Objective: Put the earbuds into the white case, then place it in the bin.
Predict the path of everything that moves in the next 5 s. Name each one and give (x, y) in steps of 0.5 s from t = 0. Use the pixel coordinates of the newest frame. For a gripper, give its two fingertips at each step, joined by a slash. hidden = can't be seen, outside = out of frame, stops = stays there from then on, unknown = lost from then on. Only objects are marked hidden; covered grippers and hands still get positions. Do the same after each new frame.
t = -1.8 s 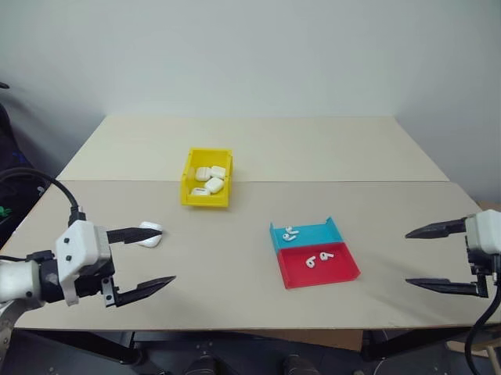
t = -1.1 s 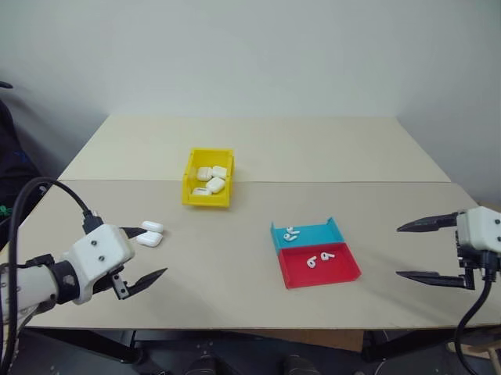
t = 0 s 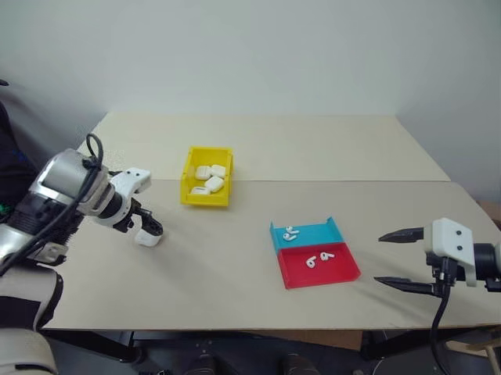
white earbud case: (150, 234) (150, 234) (150, 234) (149, 234) (144, 224) (180, 206) (225, 205) (237, 234) (232, 243) (229, 249) (228, 252)
left gripper: (146, 227)/(161, 234) (141, 230)/(164, 237) (140, 232)/(166, 239) (140, 233)/(164, 243) (135, 224)/(155, 233) (170, 205)/(189, 220) (216, 199)/(237, 220) (227, 222)/(251, 250) (224, 229)/(247, 259) (222, 235)/(244, 265) (221, 238)/(242, 268)
right gripper: (378, 240)/(373, 277) (378, 245)/(373, 283) (379, 246)/(374, 284) (378, 248)/(373, 284) (377, 246)/(372, 283) (366, 237)/(369, 276) (342, 233)/(356, 268) (315, 243)/(333, 263) (310, 249)/(324, 264) (307, 254)/(318, 265) (307, 258)/(316, 265)

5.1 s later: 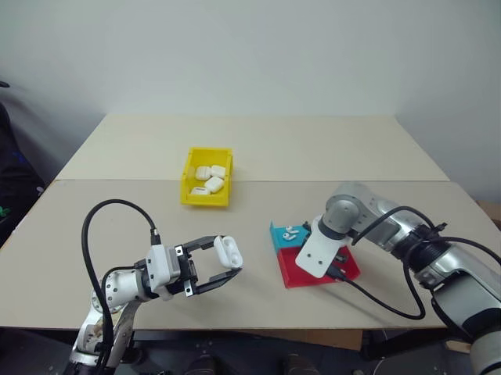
white earbud case: (228, 252) (228, 252) (228, 252) (230, 244) (250, 219) (262, 210) (262, 212) (262, 213) (259, 219) (244, 244) (238, 258)
white earbud: hidden hidden hidden hidden (319, 176) (305, 153) (270, 190) (265, 197) (262, 207) (246, 235) (239, 249)
left gripper: (221, 238)/(242, 269) (221, 238)/(242, 269) (221, 238)/(241, 269) (222, 230)/(244, 260) (242, 205)/(266, 240) (254, 195)/(277, 235) (254, 197)/(277, 237) (254, 199)/(278, 239) (251, 205)/(274, 245) (238, 229)/(256, 264) (232, 243)/(249, 278)
right gripper: (307, 259)/(315, 266) (308, 260)/(314, 266) (308, 260)/(314, 266) (308, 253)/(314, 259) (314, 184)/(315, 197) (299, 143)/(299, 158) (265, 180)/(266, 197) (259, 187)/(260, 205) (263, 185)/(264, 207) (278, 175)/(279, 203) (282, 203)/(284, 222)

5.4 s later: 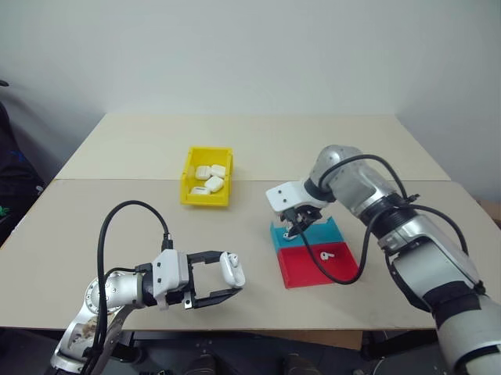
white earbud case: (233, 270) (233, 271) (233, 272) (234, 272) (235, 272) (235, 272) (239, 261) (257, 227) (274, 194) (276, 198) (276, 200)
white earbud: (234, 260) (234, 261) (235, 262) (235, 262) (236, 262) (236, 262) (241, 251) (258, 217) (276, 184) (278, 187) (278, 189)
white earbud: (289, 237) (289, 237) (289, 237) (289, 237) (289, 237) (288, 238) (291, 228) (304, 191) (317, 155) (297, 178) (287, 199)
left gripper: (227, 255)/(243, 288) (227, 255)/(242, 289) (228, 255)/(243, 290) (228, 256)/(244, 290) (229, 256)/(244, 290) (229, 255)/(244, 290) (234, 245)/(250, 280) (249, 213)/(270, 250) (265, 181)/(290, 220) (268, 184)/(292, 223) (268, 186)/(294, 225)
right gripper: (285, 226)/(289, 237) (284, 231)/(288, 242) (283, 233)/(288, 242) (284, 233)/(288, 242) (284, 234)/(288, 241) (284, 235)/(288, 242) (287, 224)/(290, 232) (301, 186)/(303, 196) (315, 148)/(315, 159) (295, 170)/(294, 183) (287, 190)/(284, 205)

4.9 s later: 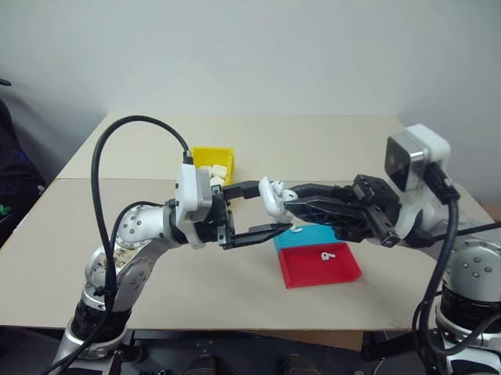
white earbud case: (276, 199) (276, 200) (273, 200) (275, 200) (281, 201) (282, 196) (257, 166) (232, 137) (208, 148) (208, 163) (208, 177)
white earbud: (287, 198) (287, 202) (284, 207) (284, 207) (290, 208) (294, 209) hidden hidden hidden hidden hidden
left gripper: (268, 186)/(294, 225) (268, 187)/(292, 226) (266, 188)/(288, 226) (266, 187)/(291, 225) (272, 188)/(295, 224) (271, 182)/(292, 215) (247, 157)/(267, 178) (223, 132)/(241, 140) (197, 152)/(215, 163) (193, 178)/(211, 201) (189, 205)/(207, 238)
right gripper: (287, 190)/(284, 205) (286, 193)/(283, 210) (282, 194)/(280, 220) (293, 190)/(292, 211) (268, 188)/(268, 201) (255, 188)/(256, 194) (278, 173)/(279, 177) (300, 158)/(301, 161) (317, 182)/(318, 185) (339, 215)/(340, 218) (362, 248)/(362, 251)

